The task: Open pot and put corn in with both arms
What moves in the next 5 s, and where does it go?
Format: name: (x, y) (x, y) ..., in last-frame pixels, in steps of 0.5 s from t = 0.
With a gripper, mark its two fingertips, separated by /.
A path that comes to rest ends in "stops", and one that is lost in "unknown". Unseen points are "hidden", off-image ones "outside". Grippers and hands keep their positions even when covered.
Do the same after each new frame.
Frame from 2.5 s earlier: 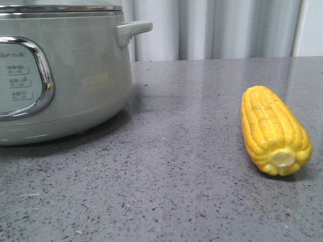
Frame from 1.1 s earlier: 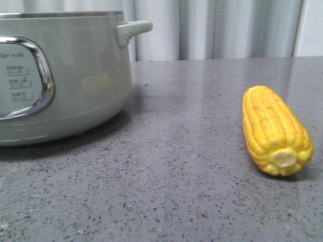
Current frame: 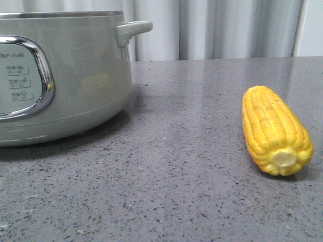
yellow corn cob: (275, 132) (275, 132) (275, 132) (269, 124) (242, 85) hidden (40, 3) hidden hidden hidden hidden
right black gripper: outside outside outside (249, 92)/(293, 115) (230, 67)/(263, 76) outside outside outside outside outside outside

